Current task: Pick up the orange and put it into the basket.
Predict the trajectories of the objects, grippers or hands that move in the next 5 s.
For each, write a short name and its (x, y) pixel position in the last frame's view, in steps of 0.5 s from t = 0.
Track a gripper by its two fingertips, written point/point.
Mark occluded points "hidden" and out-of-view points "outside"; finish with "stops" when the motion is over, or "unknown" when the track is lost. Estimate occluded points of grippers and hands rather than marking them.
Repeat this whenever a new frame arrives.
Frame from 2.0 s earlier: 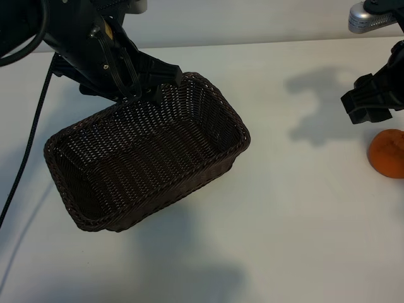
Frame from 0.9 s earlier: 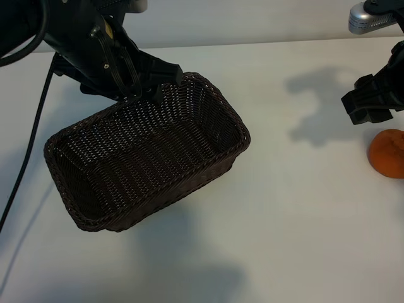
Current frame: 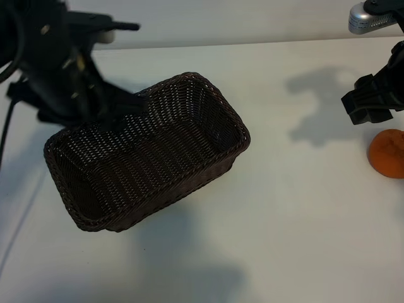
dark brown wicker basket: (147, 152) (147, 152) (147, 152) (147, 152) (147, 152) (147, 152) (148, 152) (152, 151) (157, 150) (164, 149) (171, 148)
robot's left gripper: (82, 124)/(118, 128) (9, 165)/(50, 162) (14, 152)/(52, 139) (35, 178)/(71, 166) (41, 184)/(72, 168) (44, 187)/(75, 172) (64, 192)/(93, 178) (70, 197)/(97, 185) (84, 191)/(95, 186) (96, 185)/(104, 181) (96, 177)/(104, 174)

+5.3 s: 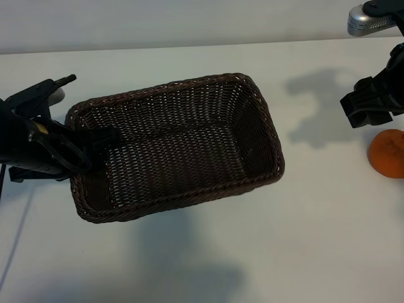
dark brown wicker basket: (175, 148) (183, 117) (209, 104) (234, 114) (237, 128) stops
robot's left gripper: (94, 166)/(101, 163) (97, 120)/(104, 118) (136, 111)/(143, 109) (163, 118)/(170, 117) (168, 130)/(174, 128) (166, 131)/(176, 129) (150, 134)/(181, 129) (140, 108)/(172, 104) (114, 74)/(148, 75) (9, 39)/(48, 40) outside

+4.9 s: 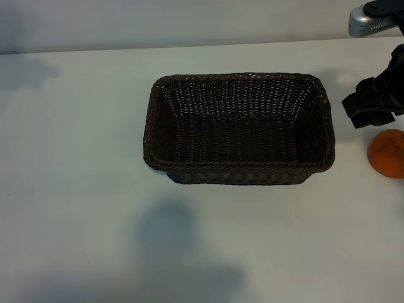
robot's right gripper: (358, 120)/(392, 110) (358, 120)/(393, 110) (358, 120)/(393, 110) (358, 120)/(393, 110) (358, 120)/(393, 110) (358, 120)/(393, 110) (368, 116)/outside (399, 112)/outside (387, 133)/outside (391, 145)/outside (398, 153)/outside

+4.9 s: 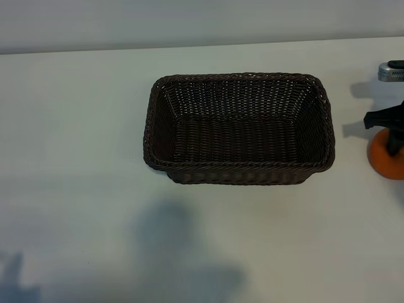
orange: (393, 153) (397, 145) (403, 110) (370, 98) (302, 110) (270, 117) (261, 132) (260, 136) stops
robot's right gripper: (392, 152)/outside (403, 150)/outside outside (403, 88)/outside (296, 99)/(300, 97) (271, 106)/(274, 105) (261, 128)/(264, 126) (259, 134)/(263, 132) (253, 148)/(281, 135) (261, 126)/(288, 112) (320, 72)/(352, 62)

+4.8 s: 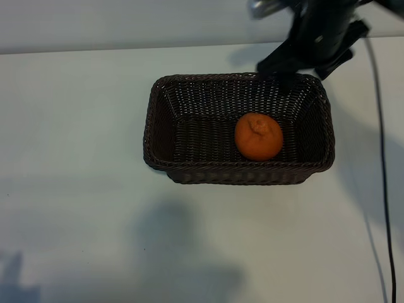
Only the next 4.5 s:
robot's right gripper: (285, 91)/(315, 78) (394, 56)/outside outside outside outside outside outside outside outside outside

